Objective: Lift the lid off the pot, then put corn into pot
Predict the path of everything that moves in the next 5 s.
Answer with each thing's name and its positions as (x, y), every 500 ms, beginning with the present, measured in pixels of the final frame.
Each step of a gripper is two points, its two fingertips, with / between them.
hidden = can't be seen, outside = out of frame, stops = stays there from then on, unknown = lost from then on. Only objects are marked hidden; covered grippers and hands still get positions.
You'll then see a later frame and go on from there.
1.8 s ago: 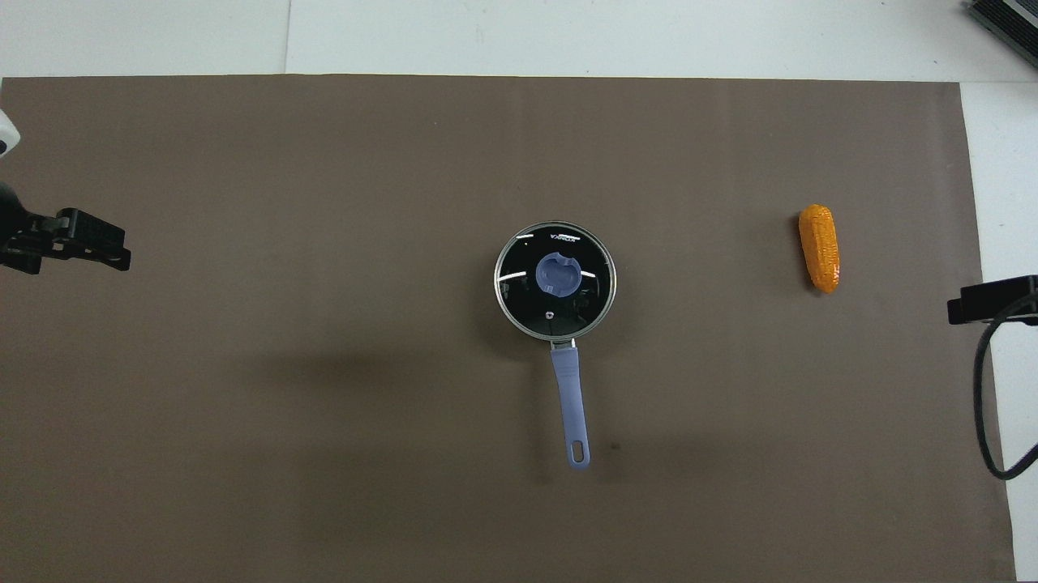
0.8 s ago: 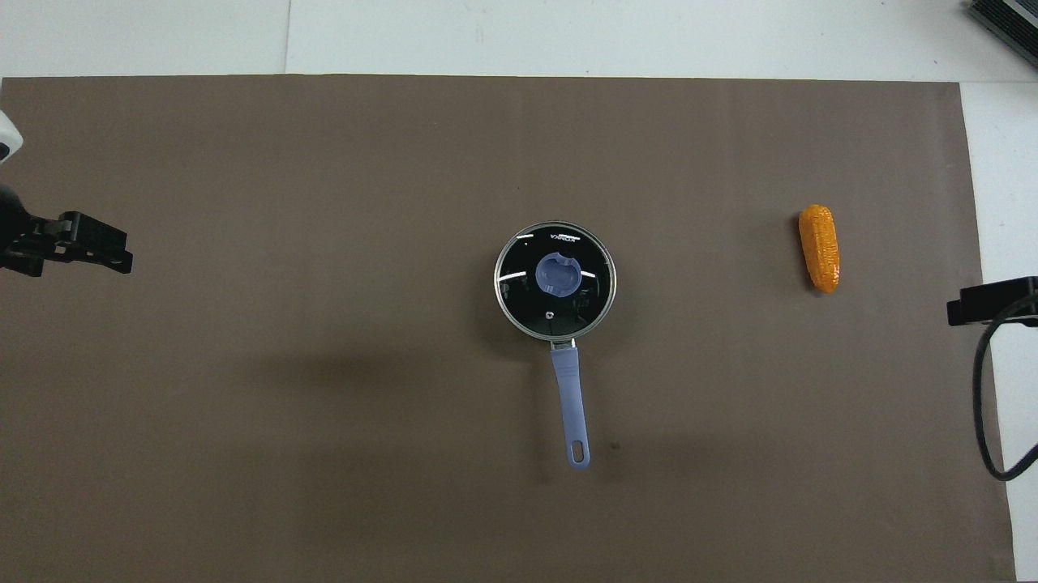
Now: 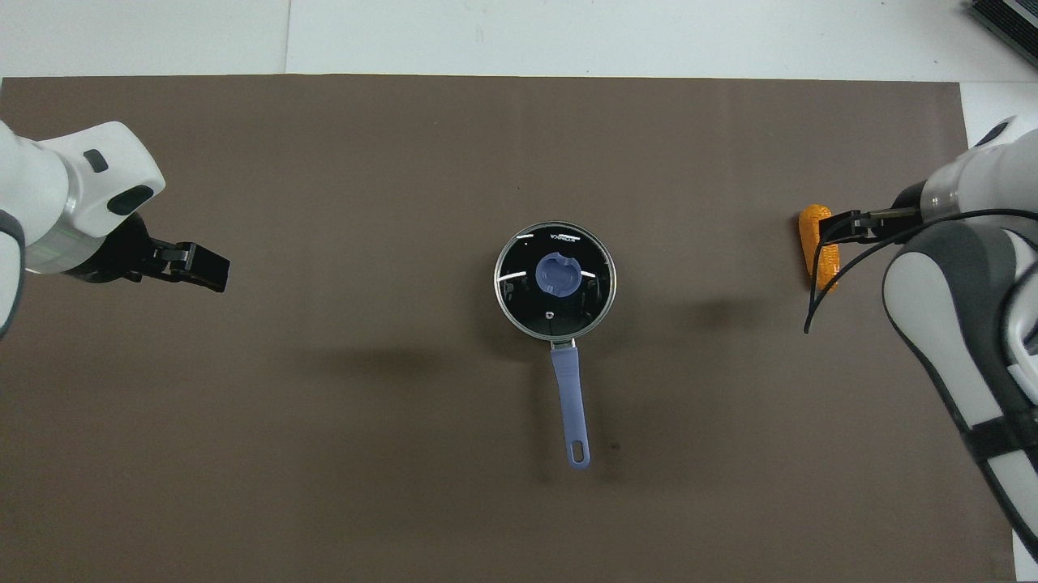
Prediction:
glass lid with blue knob: (555, 280) (555, 280) (555, 280) (555, 280) (555, 280) (555, 280) (555, 280) (551, 277) (530, 262) (487, 235) (424, 222)
orange corn cob: (819, 248) (819, 248) (819, 248) (823, 247) (841, 233) (853, 227) (871, 229) (887, 238) (893, 253) (870, 272) (764, 283)
robot's left gripper: (222, 280)/(143, 271) (312, 277)/(241, 262) (424, 279)/(356, 273) (502, 286)/(436, 291) (561, 285)/(495, 297) (588, 275)/(527, 290) (585, 268)/(529, 283) (576, 272)/(537, 282) (572, 257)/(532, 268) (506, 216)/(463, 224) (391, 205)/(348, 207)
robot's right gripper: (890, 232)/(822, 234) (857, 220)/(799, 222) (851, 232)/(796, 233) (829, 233)/(806, 234) (840, 215)/(818, 216) (857, 209)/(834, 210) (876, 211)/(851, 213) (881, 216)/(855, 218) (923, 235)/(894, 238) (860, 252)/(829, 255) (676, 266)/(648, 267)

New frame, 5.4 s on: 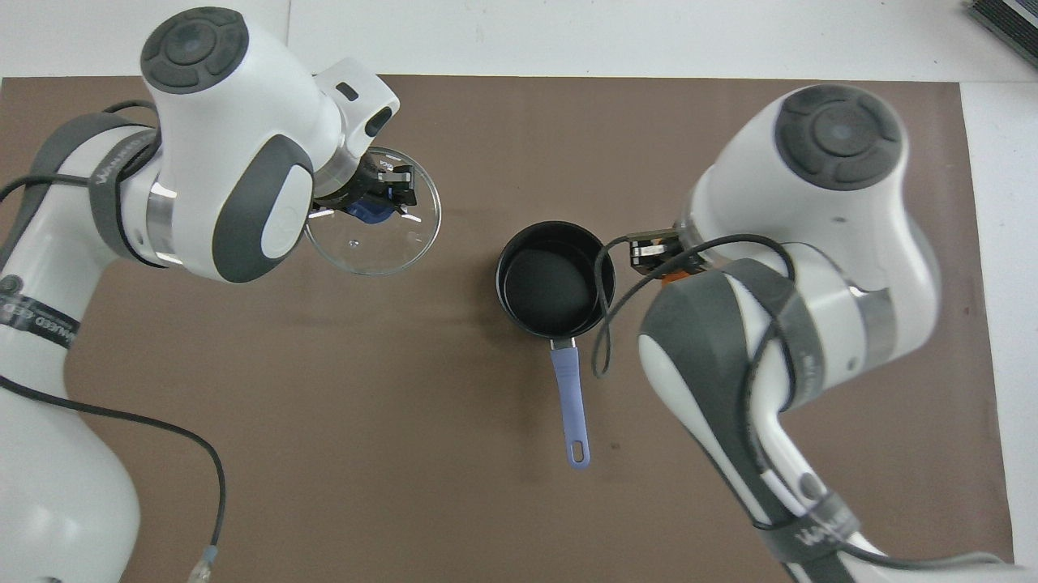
glass lid with blue knob: (373, 211) (248, 250) (213, 271) (198, 303) (186, 345) stops
orange corn cob: (680, 291) hidden hidden hidden hidden hidden (555, 280) stops
robot's left gripper: (328, 215)/(289, 212) (267, 248)/(231, 244) (213, 288)/(179, 282) (193, 336)/(161, 331) (199, 352)/(169, 348) (200, 346)/(153, 339) (189, 304)/(137, 293) (203, 266)/(141, 263) (170, 248)/(96, 252) (123, 252)/(39, 256) (129, 259)/(44, 260)
robot's right gripper: (589, 256)/(563, 256) (564, 251)/(540, 252) (564, 262)/(541, 264) (565, 267)/(542, 270) (580, 264)/(528, 270) (641, 231)/(574, 233) (788, 226)/(709, 217) (950, 266)/(856, 258) outside/(938, 295) outside/(960, 298) outside/(961, 297)

